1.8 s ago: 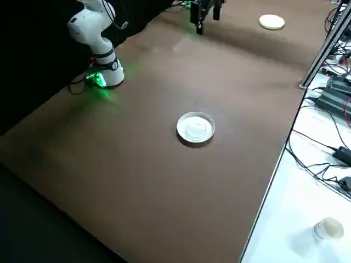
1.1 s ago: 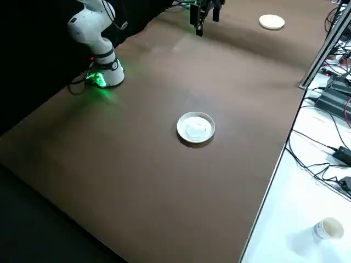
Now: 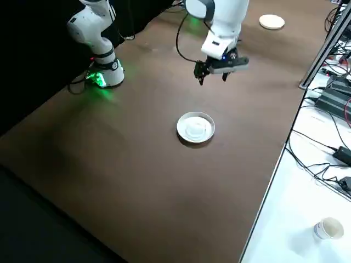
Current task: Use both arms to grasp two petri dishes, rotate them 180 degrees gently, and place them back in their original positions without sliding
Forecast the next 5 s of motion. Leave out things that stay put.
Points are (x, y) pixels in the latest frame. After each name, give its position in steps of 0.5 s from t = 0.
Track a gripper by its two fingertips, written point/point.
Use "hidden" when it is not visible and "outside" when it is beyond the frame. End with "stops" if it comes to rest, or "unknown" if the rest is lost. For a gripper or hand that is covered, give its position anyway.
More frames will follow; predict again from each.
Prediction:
clear petri dish: (196, 128) (196, 128) (196, 128) (196, 128) (196, 128) (196, 128) (196, 128) (196, 128) (198, 125) (201, 120) (201, 120)
clear petri dish: (272, 21) (272, 21) (272, 21) (272, 21) (272, 21) (272, 21) (272, 21) (272, 21) (273, 21) (274, 21) (279, 17)
robot's left gripper: outside outside outside (271, 4)/(282, 5) (270, 10)/(277, 11) (267, 15)/(274, 16) (266, 17)/(273, 18) (267, 19)/(271, 20) (268, 19)/(270, 20) (269, 19)/(270, 19) (274, 16)/(275, 16)
robot's right gripper: (202, 87)/(223, 85) (200, 104)/(220, 108) (202, 117)/(219, 124) (201, 122)/(214, 129) (202, 127)/(209, 131) (199, 127)/(206, 131) (200, 128)/(205, 131) (200, 130)/(204, 132) (204, 130)/(204, 131) (211, 126)/(212, 126) (212, 119)/(213, 119)

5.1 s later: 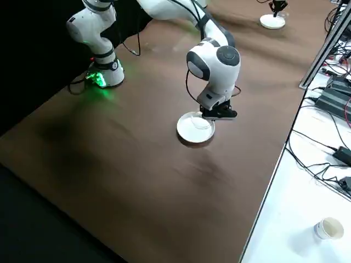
clear petri dish: (201, 120) (204, 121) (206, 122) (205, 116) (206, 117) (210, 120) (208, 123) (204, 127) (201, 130) (199, 129) (197, 129)
clear petri dish: (281, 15) (279, 13) (277, 11) (275, 13) (273, 16) (272, 19) stops
robot's left gripper: (275, 15)/(276, 15) (276, 12)/(277, 12) (275, 13)/(275, 13) (277, 17)/(276, 17) (279, 17)/(279, 16) (278, 22)/(277, 22) (278, 22)/(277, 22) (278, 22)/(277, 22) (281, 23)/(274, 21) (286, 21)/(277, 16) (286, 17)/(283, 11)
robot's right gripper: (212, 119)/(213, 119) (215, 115)/(215, 115) (217, 115)/(218, 114) (212, 110)/(212, 109) (212, 105)/(212, 105) (209, 108)/(209, 108) (206, 117)/(206, 117) (200, 123)/(199, 122) (195, 122)/(194, 121) (193, 120)/(192, 119) (190, 119)/(188, 117)

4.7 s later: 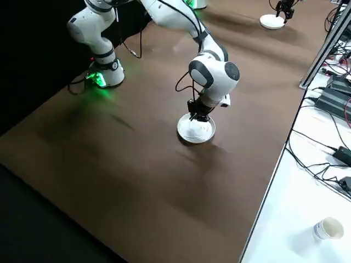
robot's left gripper: (285, 21)/(278, 15) (286, 14)/(284, 8) outside outside outside outside outside outside outside outside outside
robot's right gripper: (191, 119)/(190, 118) (192, 120)/(187, 115) (206, 119)/(193, 105) (223, 107)/(214, 91) (225, 91)/(227, 73) (218, 72)/(227, 56) (201, 35)/(214, 21) (195, 26)/(208, 12) (194, 28)/(207, 15) (193, 29)/(205, 15) (191, 29)/(204, 16)

